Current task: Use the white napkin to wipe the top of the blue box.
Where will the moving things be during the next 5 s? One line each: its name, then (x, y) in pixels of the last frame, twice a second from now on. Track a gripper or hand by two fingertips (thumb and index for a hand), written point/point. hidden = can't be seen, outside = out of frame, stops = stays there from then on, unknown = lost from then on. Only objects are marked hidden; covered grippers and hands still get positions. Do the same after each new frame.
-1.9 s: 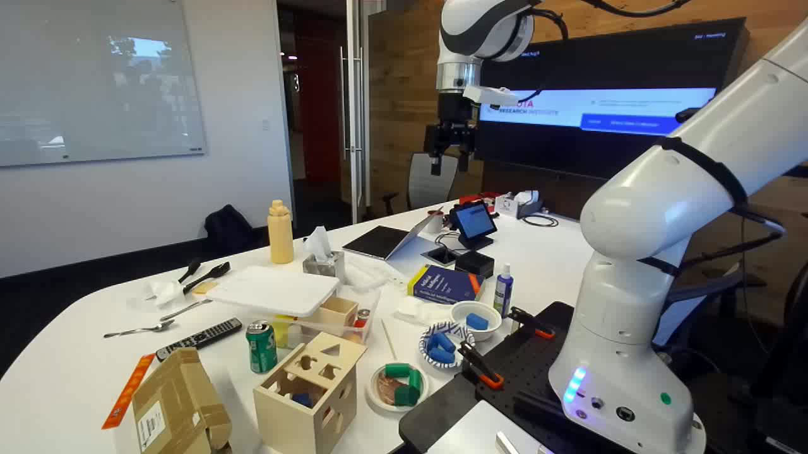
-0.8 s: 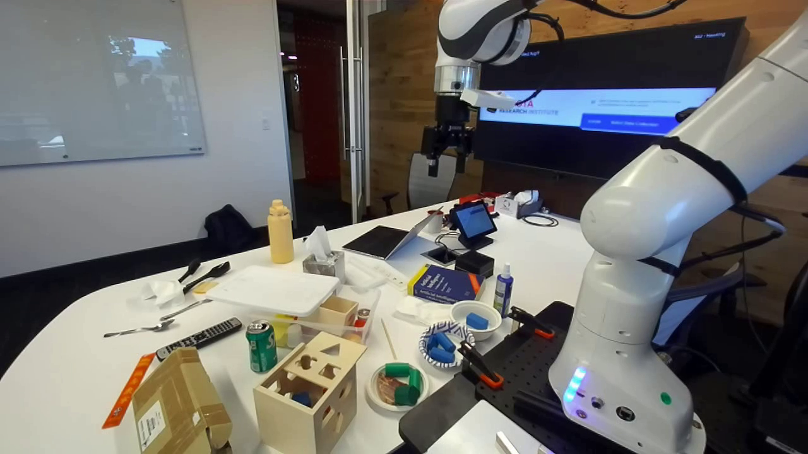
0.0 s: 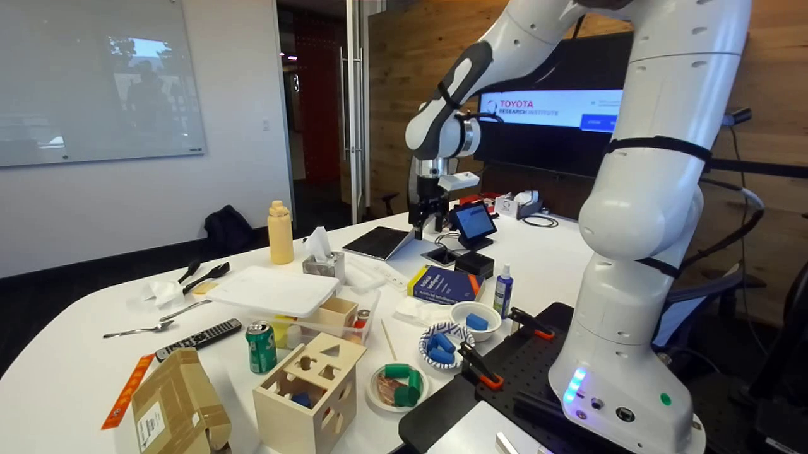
white napkin: (422, 311) (422, 311) (422, 311) (422, 311) (422, 311) (421, 311) (419, 305) (422, 273) (435, 258) (443, 267) (443, 274)
dark laptop: hidden hidden hidden hidden hidden (3, 195) (23, 163) (69, 150) (107, 146) (123, 143) (127, 143)
steel travel mug: hidden hidden hidden hidden hidden hidden (49, 213) (86, 206) (112, 198) (120, 192) (123, 191)
hand on the left: outside outside outside outside outside outside (69, 175)/(73, 184) (101, 169)/(104, 177) (116, 170)/(120, 176) (119, 168)/(123, 175) (121, 166)/(126, 173)
hand on the right: outside outside outside outside outside outside (28, 166)/(23, 172) (66, 162)/(61, 167) (103, 154)/(95, 160) (118, 152)/(107, 157) (122, 150)/(111, 155)
gripper: (437, 231)/(419, 238) (436, 263)/(420, 272) (438, 283)/(423, 293) (438, 302)/(424, 312) (436, 312)/(423, 322) (429, 318)/(424, 322) (425, 316)/(424, 318) (422, 281)/(420, 282) (436, 258)/(434, 259) (443, 268)/(441, 269) (443, 277)/(441, 278)

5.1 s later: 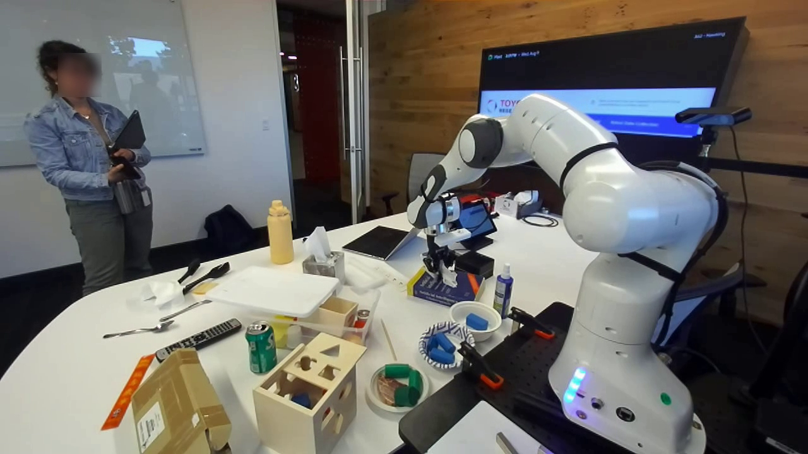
white napkin: (443, 275) (437, 280) (442, 279) (448, 277) (454, 276) (454, 281) (459, 286) (470, 279) (471, 277) (465, 287) (463, 289)
dark laptop: (128, 143) (128, 143) (128, 143) (128, 143) (128, 143) (128, 143) (128, 143) (126, 142) (114, 142) (77, 143) (47, 144)
steel travel mug: (124, 190) (124, 189) (124, 189) (124, 189) (124, 189) (124, 189) (124, 189) (122, 190) (104, 195) (55, 204) hidden
hand on the left: (121, 165)/(126, 173) (122, 164)/(127, 172) (122, 164)/(128, 172) (122, 164)/(128, 172) (122, 164)/(128, 172) (122, 164)/(128, 172) (122, 164)/(128, 172) (120, 165)/(124, 173) (97, 169)/(102, 178) (38, 178)/(44, 188) outside
hand on the right: (122, 150)/(111, 155) (124, 149)/(112, 154) (124, 149)/(112, 154) (124, 149)/(112, 154) (124, 149)/(112, 154) (124, 148)/(112, 153) (124, 148)/(112, 153) (123, 149)/(113, 154) (106, 152)/(94, 156) (58, 157)/(42, 162) outside
gripper: (443, 278)/(441, 278) (435, 282)/(433, 283) (440, 286)/(438, 287) (450, 280)/(448, 280) (454, 278)/(452, 279) (449, 283)/(447, 284) (459, 291)/(457, 291) (475, 285)/(472, 286) (473, 282)/(471, 283) (466, 288)/(464, 288) (461, 297)/(459, 298)

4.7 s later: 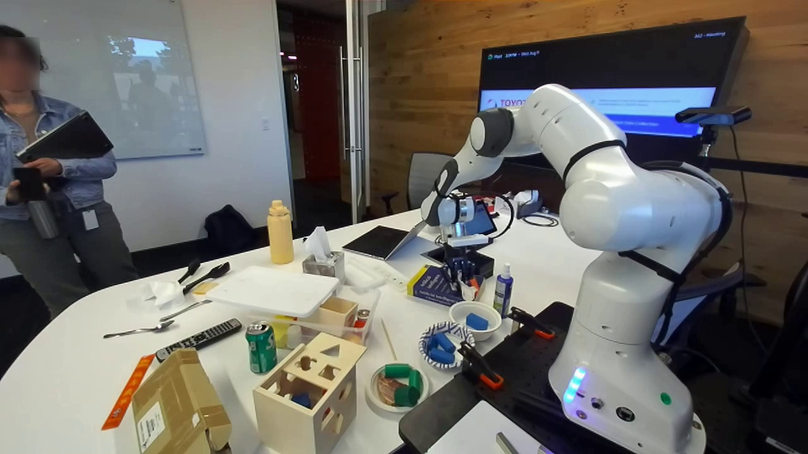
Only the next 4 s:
white napkin: (463, 290) (463, 288) (451, 289) (426, 297) (412, 306) (408, 310) stops
dark laptop: (64, 144) (38, 144) (21, 145) (19, 146) hidden hidden hidden hidden hidden
gripper: (462, 291)/(460, 292) (464, 296)/(462, 297) (450, 290)/(447, 290) (425, 299)/(423, 299) (413, 305)/(410, 305) (414, 306)/(405, 309) (414, 299)/(394, 306) (411, 279)/(390, 285) (412, 249)/(390, 255)

